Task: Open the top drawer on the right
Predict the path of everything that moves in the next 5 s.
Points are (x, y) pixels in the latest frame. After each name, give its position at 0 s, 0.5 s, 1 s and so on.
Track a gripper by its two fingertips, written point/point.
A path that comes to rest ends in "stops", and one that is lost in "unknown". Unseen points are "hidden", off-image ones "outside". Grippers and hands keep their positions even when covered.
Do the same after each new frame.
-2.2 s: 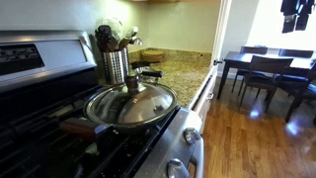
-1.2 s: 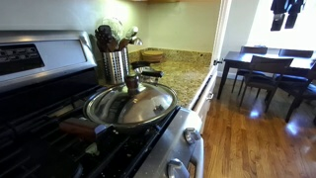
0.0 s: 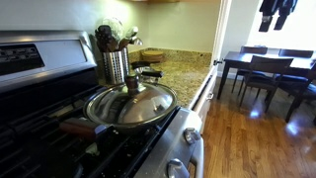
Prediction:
gripper: (276, 31)/(263, 33) (288, 90)/(265, 94) (289, 92)/(265, 96) (310, 107)/(286, 114) outside/(297, 113) outside/(314, 109) outside stops

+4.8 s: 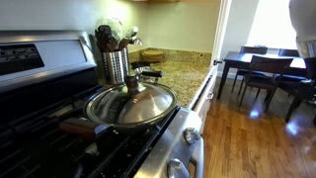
gripper: outside outside/(314, 105) (308, 77)/(286, 87) (283, 71)/(265, 79) (281, 70)/(264, 78) (266, 69)/(248, 74) (247, 71)/(230, 72) (242, 74)/(225, 74) (231, 82)/(214, 80) (224, 88)/(208, 85) (220, 93)/(204, 89)

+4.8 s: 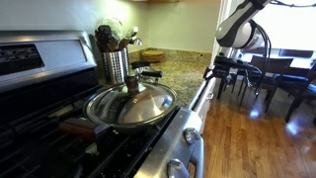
gripper: (222, 91)/(206, 88) (220, 95)/(204, 91) (219, 96)/(203, 92) (218, 97)/(203, 92) (218, 97)/(203, 92) (213, 95)/(204, 92) (207, 93)/(204, 92) (207, 93)/(204, 92) (213, 94)/(210, 93) (216, 95)/(213, 93) (216, 95)/(213, 94)

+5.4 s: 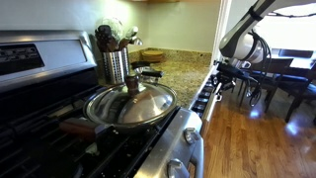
wooden spice drawer: (207, 103) (208, 105) (211, 107) (213, 108) (213, 108) (214, 108) (216, 109) (220, 110) (225, 112) (231, 114) (238, 116)
gripper: (216, 95)/(214, 94) (219, 95)/(216, 94) (225, 97)/(222, 95) (229, 97)/(226, 96) (229, 97)/(226, 96) (229, 97)/(226, 96) (232, 98)/(230, 97) (248, 110)/(236, 106) (260, 112)/(242, 107) (276, 112)/(256, 110) (289, 113)/(268, 113)

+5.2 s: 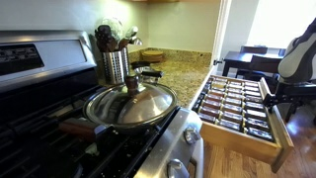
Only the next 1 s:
gripper: (291, 113)/(270, 113) (289, 111)/(268, 112) (278, 100)/(258, 100)

